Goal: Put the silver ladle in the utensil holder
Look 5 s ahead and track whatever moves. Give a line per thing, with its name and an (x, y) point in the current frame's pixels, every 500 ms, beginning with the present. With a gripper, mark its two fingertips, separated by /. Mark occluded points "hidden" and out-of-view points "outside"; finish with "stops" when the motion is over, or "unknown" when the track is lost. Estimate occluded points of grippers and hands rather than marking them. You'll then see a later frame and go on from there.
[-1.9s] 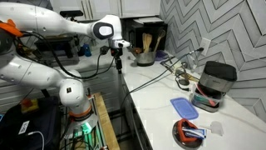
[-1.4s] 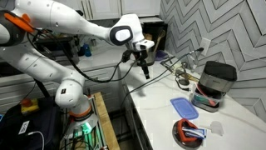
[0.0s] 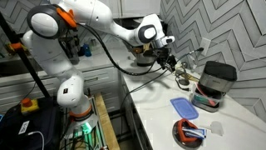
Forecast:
gripper: (174, 71)/(165, 70) (190, 72)/(177, 73) (192, 69)/(180, 71) (192, 71)/(180, 73) (191, 75)/(181, 77) (188, 77)/(185, 78) (189, 77)/(186, 77) (191, 70)/(188, 71) (186, 72)/(183, 73) (176, 70)/(170, 71) (186, 76)/(174, 78)

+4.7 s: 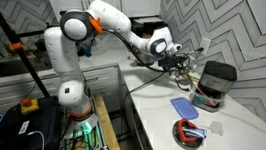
gripper: (180, 74)/(171, 75) (187, 75)/(175, 77) (194, 71)/(182, 72) (196, 69)/(185, 71) (193, 72)/(184, 73) (192, 73)/(187, 73) (187, 74)/(186, 74) (192, 72)/(186, 72) (198, 69)/(187, 70) (197, 71)/(187, 72) (191, 74)/(185, 74)

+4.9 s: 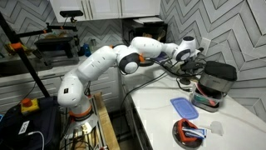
gripper: (194, 73)/(186, 74) (188, 73)/(184, 73) (192, 75)/(184, 73) (195, 73)/(185, 72) (194, 77)/(184, 74) (187, 77)/(181, 74) (191, 74)/(181, 72) (189, 75)/(183, 74) (185, 75)/(184, 75) (187, 72)/(186, 71) (191, 68)/(189, 68)

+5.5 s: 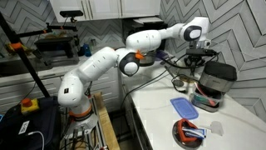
silver ladle: (190, 80) (193, 69) (194, 51) (190, 39) (186, 27) (184, 16) (180, 8) hidden hidden hidden hidden
gripper: (194, 72)/(192, 72) (195, 61)/(193, 61) (191, 40)/(189, 40) (191, 21)/(188, 21) (193, 13)/(190, 13) (191, 8)/(188, 9) outside outside outside outside outside

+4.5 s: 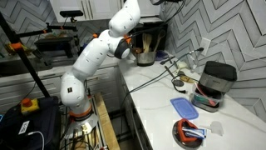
gripper: outside outside outside outside outside outside outside (154, 12)/(153, 11) (158, 17)/(157, 17) (158, 20)/(157, 19) (157, 23)/(156, 23)

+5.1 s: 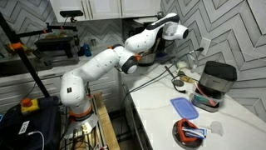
gripper: (157, 23)/(156, 23) (157, 23)/(156, 23) (157, 23)/(156, 23) (151, 23)/(150, 23) (154, 24)/(153, 24) (156, 20)/(155, 20) (150, 18)/(149, 19) (149, 21)/(148, 21) stops

